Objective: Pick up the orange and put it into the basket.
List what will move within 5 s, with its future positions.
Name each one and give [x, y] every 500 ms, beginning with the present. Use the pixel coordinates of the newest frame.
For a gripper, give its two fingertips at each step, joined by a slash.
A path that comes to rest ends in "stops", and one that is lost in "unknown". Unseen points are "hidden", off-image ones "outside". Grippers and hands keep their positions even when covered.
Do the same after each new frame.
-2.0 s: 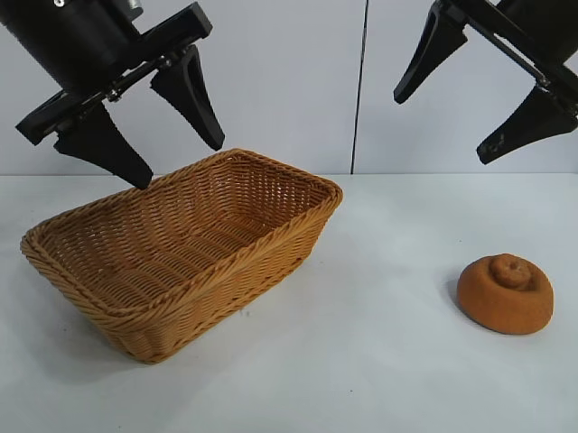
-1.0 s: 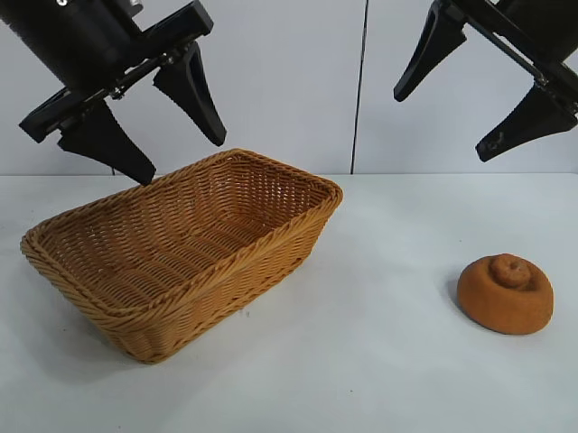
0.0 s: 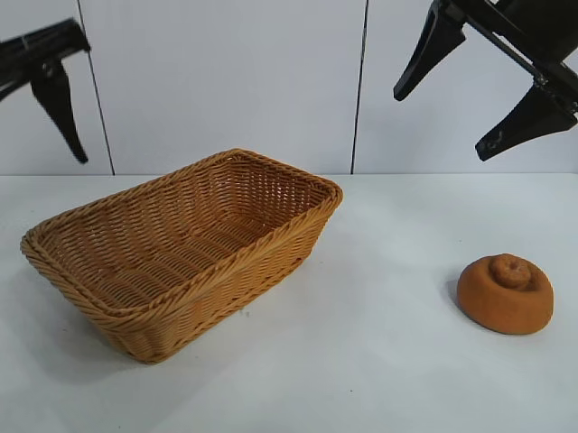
brown wicker basket: [181, 253] [181, 253] [184, 254] [188, 255] [198, 193] [220, 205] [242, 255] [244, 267] [244, 273] stops
robot's left gripper: [7, 196]/[70, 166] [10, 263]/[66, 226] [54, 325]/[104, 289] [78, 326]/[88, 318] [74, 231]/[81, 227] [98, 215]/[106, 213] [125, 262]/[133, 260] [127, 271]/[140, 267] [98, 252]/[149, 239] outside outside

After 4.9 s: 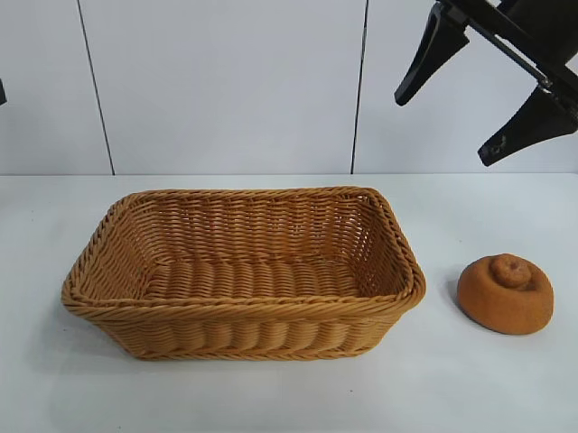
soft orange with a knob: [505, 294] [505, 294] [505, 294] [505, 294] [505, 294] [505, 294] [505, 290] [514, 239] [521, 142] [482, 94] [301, 107]
robot's right gripper: [415, 125]/[468, 161] [416, 126]/[470, 162] [417, 131]/[472, 167] [459, 164]/[520, 188] [493, 176]/[557, 190] [482, 251]/[544, 261] [493, 305]/[540, 310] [520, 260]/[524, 260] [530, 155]/[535, 156] [486, 101]/[490, 103] [310, 110]/[314, 112]

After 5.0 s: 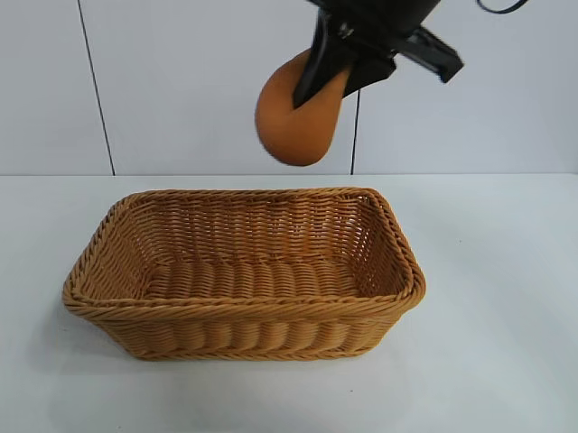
soft orange with a knob: [301, 107] [260, 215] [261, 266] stops
robot's right gripper: [310, 110]/[314, 112] [260, 217]/[263, 218] [236, 243]/[286, 254] [290, 165]/[347, 162] [437, 130]/[493, 128] [551, 150]/outside outside outside outside stops

